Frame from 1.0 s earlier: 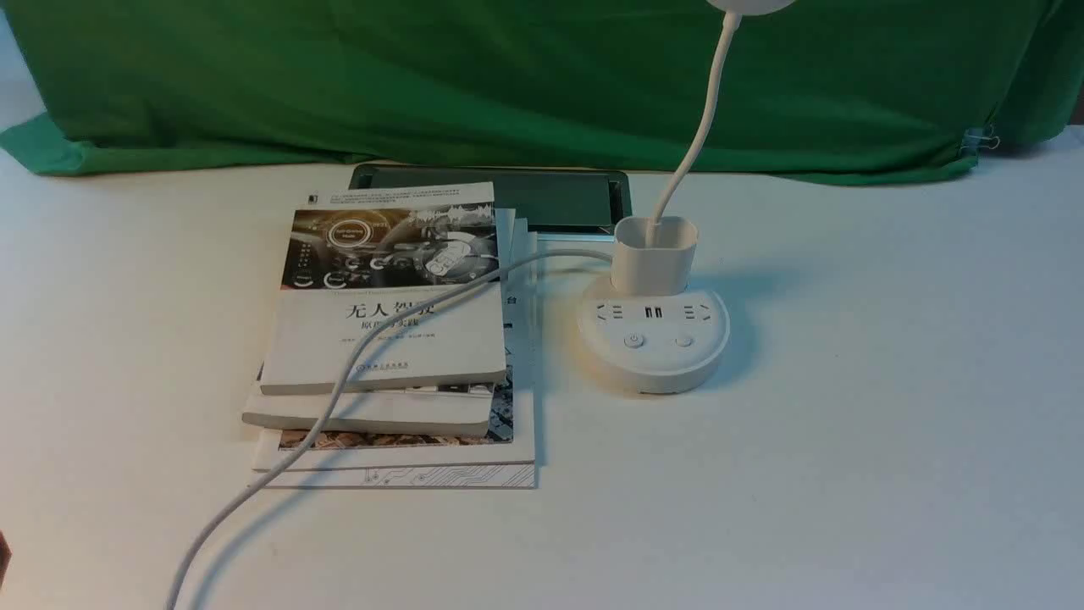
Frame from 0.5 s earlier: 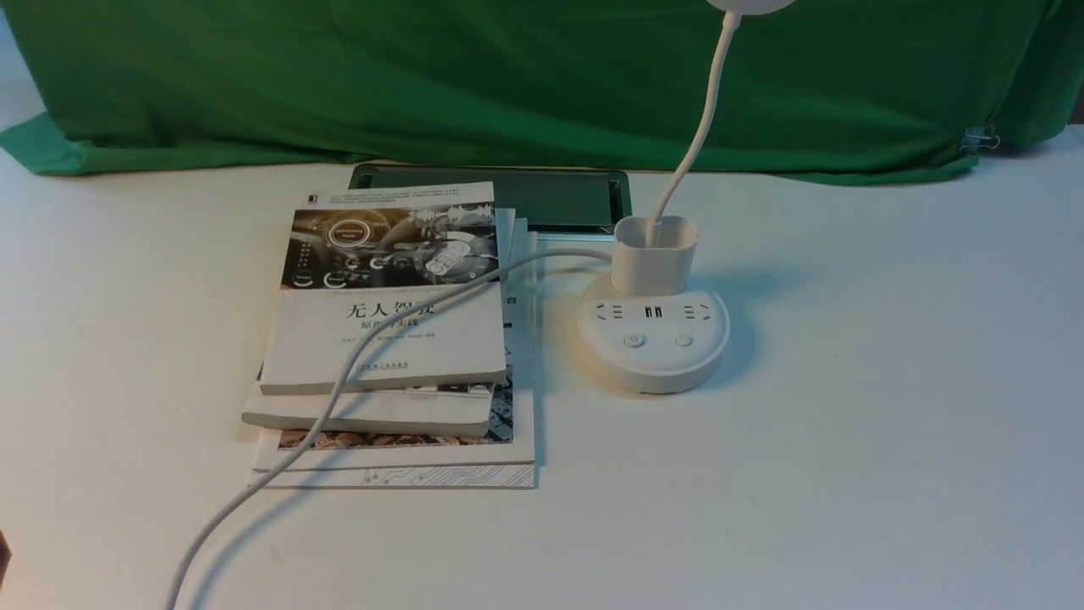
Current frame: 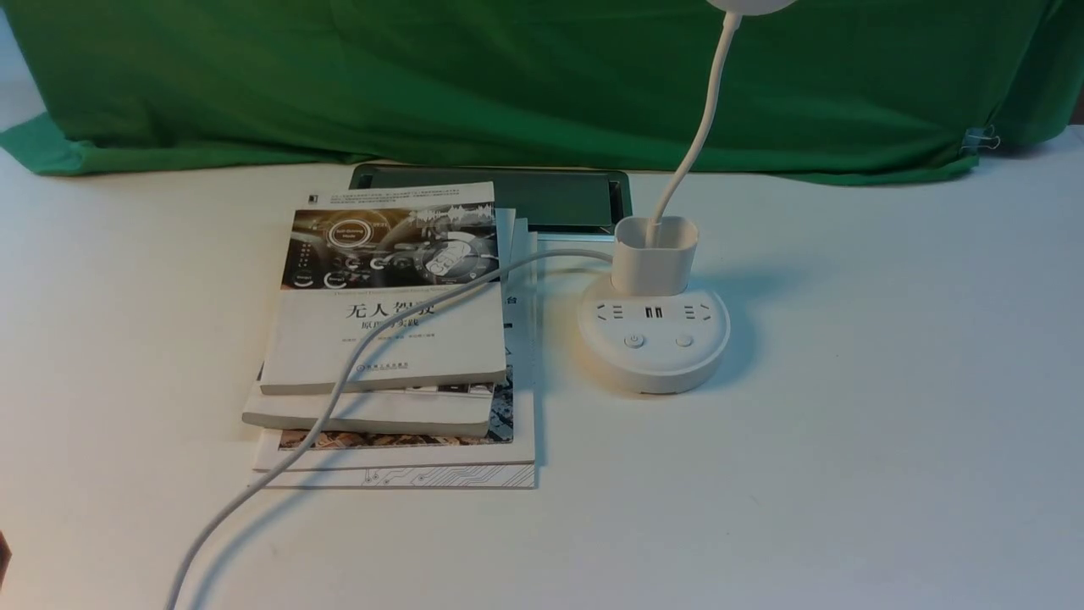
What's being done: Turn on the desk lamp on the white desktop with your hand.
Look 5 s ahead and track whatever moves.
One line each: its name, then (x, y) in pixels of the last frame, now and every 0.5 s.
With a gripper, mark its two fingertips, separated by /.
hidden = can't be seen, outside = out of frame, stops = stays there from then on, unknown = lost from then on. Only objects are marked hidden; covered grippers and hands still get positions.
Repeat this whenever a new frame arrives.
robot's right gripper: outside outside outside outside outside (984, 305)/(989, 302) (753, 338)/(756, 335) (724, 332)/(726, 330) (688, 314)/(691, 311) (689, 334)/(691, 332) (687, 326)/(689, 324)

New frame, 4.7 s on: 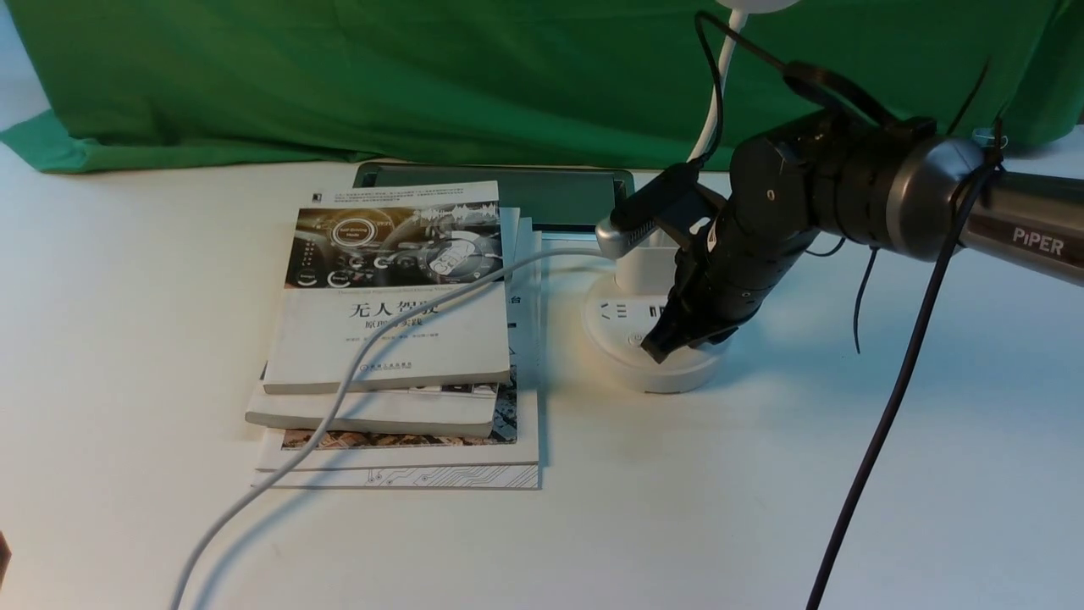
robot's right gripper: (689, 333)/(691, 331) (685, 323)/(688, 320) (680, 335)/(683, 333) (713, 221)/(716, 218) (871, 299)/(878, 295) (987, 357)/(1003, 347) outside outside outside stops

